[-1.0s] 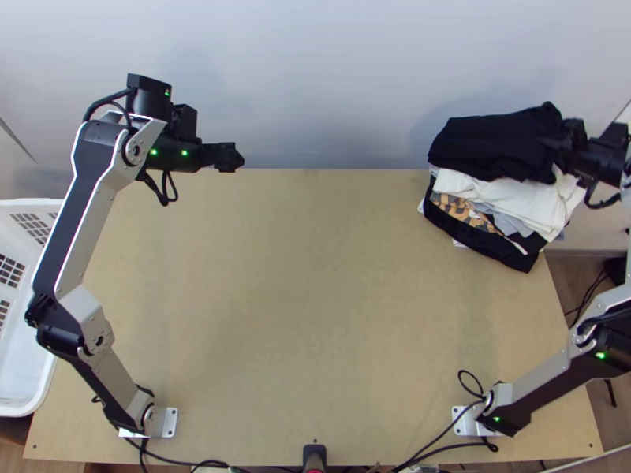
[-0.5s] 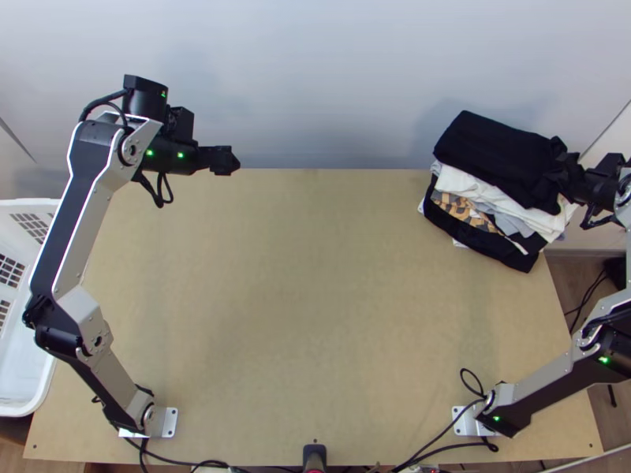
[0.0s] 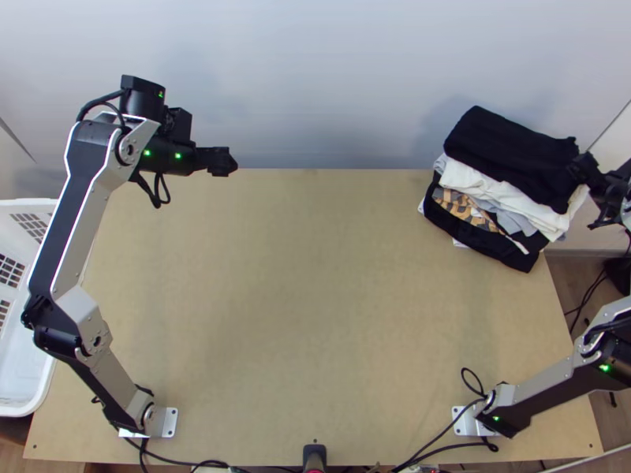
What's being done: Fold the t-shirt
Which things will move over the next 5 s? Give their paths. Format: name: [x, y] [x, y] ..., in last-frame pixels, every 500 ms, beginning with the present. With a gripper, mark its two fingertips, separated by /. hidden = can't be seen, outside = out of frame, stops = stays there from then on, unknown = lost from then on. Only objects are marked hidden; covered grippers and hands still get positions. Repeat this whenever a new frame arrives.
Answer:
folded black t-shirt: [513, 157] [518, 155] [518, 156] [512, 160] [512, 162] [512, 162] [517, 166] [520, 169] [519, 169] stops
robot's left gripper: [204, 167]/[237, 167] [202, 166]/[235, 167] [200, 164]/[233, 165] [197, 163]/[230, 164] [195, 162]/[228, 163] [193, 160]/[227, 161] [192, 161]/[226, 162] [194, 161]/[227, 162] [189, 159]/[222, 159] [156, 136]/[192, 131] [48, 99]/[97, 86]
robot's right gripper: [566, 164]/[588, 190] [604, 148]/outside [593, 144]/outside [558, 152]/[564, 188] [598, 115]/[619, 149] [536, 102]/[579, 113] [519, 165]/[554, 177] [531, 167]/[567, 180] [532, 104]/[573, 116] [504, 126]/[541, 132] [568, 66]/[619, 84]

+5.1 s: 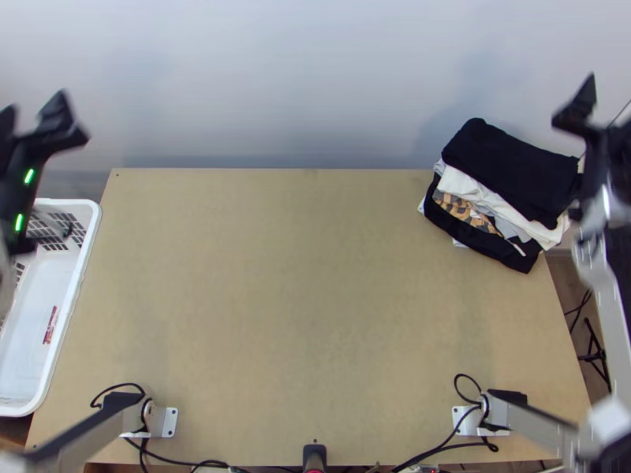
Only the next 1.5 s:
robot's left gripper: [19, 104]/[72, 89] [7, 225]/[60, 211] [68, 276]/[111, 266] [89, 295]/[127, 281]
robot's right gripper: [584, 70]/outside [575, 222]/outside [514, 264]/[563, 268] [479, 279]/[516, 285]

